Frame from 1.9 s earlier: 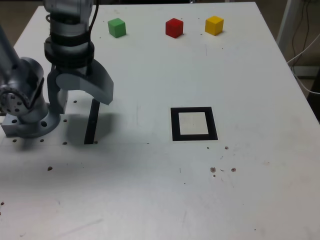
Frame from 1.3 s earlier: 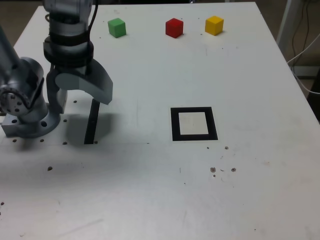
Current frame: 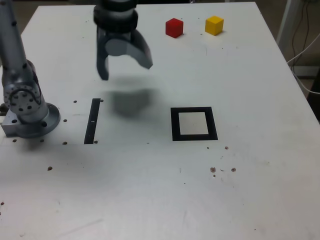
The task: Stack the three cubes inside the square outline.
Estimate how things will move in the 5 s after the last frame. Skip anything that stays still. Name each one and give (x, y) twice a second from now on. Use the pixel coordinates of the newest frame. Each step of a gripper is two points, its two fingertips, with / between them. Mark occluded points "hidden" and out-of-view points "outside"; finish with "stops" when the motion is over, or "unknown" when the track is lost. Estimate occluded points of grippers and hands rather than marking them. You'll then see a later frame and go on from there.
gripper: (147, 77)/(106, 74) (167, 55)/(131, 54) (179, 40)/(146, 39) (185, 31)/(153, 30) (188, 23)/(157, 21) (194, 23)/(163, 18) (193, 21)/(163, 13) (193, 29)/(165, 20) (187, 36)/(166, 28) (178, 34)/(167, 29) (180, 33)/(168, 29)

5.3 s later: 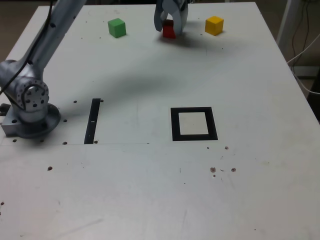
red cube: (170, 29) (173, 24) (177, 28) (180, 46) (182, 68) (184, 86) (186, 101) (187, 110) (188, 113) stops
gripper: (179, 33)/(167, 29) (183, 28)/(171, 23) (186, 31)/(172, 27) (189, 53)/(173, 49) (195, 74)/(177, 70) (197, 98)/(178, 94) (199, 113)/(180, 110) (199, 117)/(181, 114) (201, 120)/(180, 117) (223, 124)/(180, 116) (211, 112)/(169, 104)

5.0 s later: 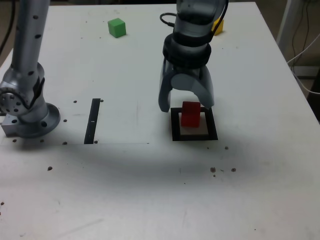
gripper: (211, 112)/(169, 104) (204, 86)/(163, 77) (208, 56)/(169, 49) (220, 40)/(183, 33) (231, 31)/(195, 27) (240, 22)/(206, 24) (239, 21)/(207, 27) (235, 11)/(208, 23) (231, 18)/(207, 29) (231, 22)/(210, 33) (221, 25)/(215, 30)

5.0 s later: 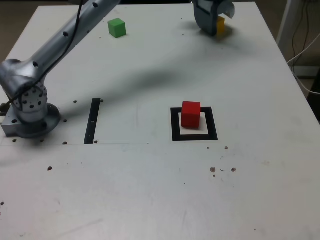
yellow cube: (216, 25) (217, 25) (217, 26) (213, 29) (202, 37) (190, 47) (183, 71) (189, 88) (192, 96) (192, 99) (191, 102)
gripper: (221, 25)/(215, 30) (224, 24)/(217, 29) (224, 26)/(217, 30) (222, 27)/(213, 30) (208, 40)/(197, 41) (197, 51)/(185, 53) (191, 75)/(178, 76) (197, 93)/(183, 94) (201, 100)/(188, 101) (218, 103)/(184, 104) (225, 104)/(179, 105)

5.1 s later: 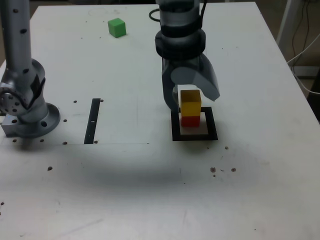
gripper: (225, 101)/(178, 103) (200, 74)/(156, 77) (177, 51)/(139, 55) (164, 30)/(130, 36) (148, 21)/(118, 27) (138, 19)/(110, 25) (132, 19)/(106, 24) (133, 30)/(108, 32) (120, 30)/(110, 31) stops

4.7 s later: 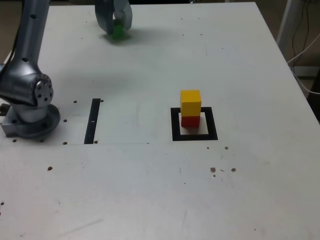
green cube: (116, 28) (118, 26) (136, 36) (154, 46) (170, 58) (186, 73) (190, 83) (191, 89) stops
gripper: (118, 31)/(111, 31) (121, 28)/(114, 28) (134, 28)/(126, 28) (159, 47)/(149, 47) (175, 63)/(164, 63) (191, 78)/(179, 77) (194, 89)/(183, 87) (217, 98)/(183, 92) (228, 97)/(180, 89) (206, 70)/(156, 65) (147, 77)/(100, 73)

